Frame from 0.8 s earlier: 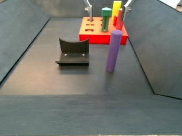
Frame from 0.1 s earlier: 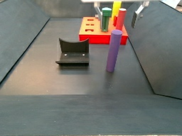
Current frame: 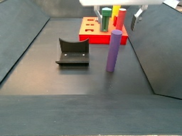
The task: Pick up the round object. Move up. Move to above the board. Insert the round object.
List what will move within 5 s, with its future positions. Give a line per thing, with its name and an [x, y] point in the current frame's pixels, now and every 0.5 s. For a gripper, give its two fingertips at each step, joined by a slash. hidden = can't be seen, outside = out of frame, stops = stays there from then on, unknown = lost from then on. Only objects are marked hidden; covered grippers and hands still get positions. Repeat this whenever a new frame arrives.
purple cylinder: [114, 51] [114, 51] [116, 51] [117, 50] [115, 50] [115, 44] [116, 34] [117, 24] [115, 12] [111, 3] [105, 0]
gripper: [103, 29]/[130, 29] [104, 41]/[129, 41] [105, 45]/[130, 44] [112, 44]/[123, 44] [110, 44]/[122, 44] [110, 40]/[122, 40] [111, 27]/[124, 27] [112, 12]/[127, 13] outside outside outside

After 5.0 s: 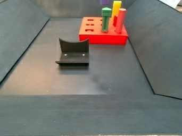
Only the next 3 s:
purple cylinder: [105, 0] hidden hidden [103, 5] [104, 10] [107, 12] [109, 15]
red peg board: [104, 31] [104, 31] [104, 31] [104, 31] [104, 31] [105, 31] [108, 31]
green peg: [106, 20] [106, 20] [106, 20] [106, 20] [106, 20] [107, 20] [111, 20]
tall light red peg: [121, 21] [121, 21] [121, 21] [121, 21] [121, 21] [122, 21] [125, 21]
short red peg: [116, 21] [116, 21] [116, 21] [116, 21] [116, 21] [117, 21] [120, 21]
gripper: outside outside outside outside [101, 3]/[108, 3] [103, 4]/[111, 4] [105, 10]/[113, 10]

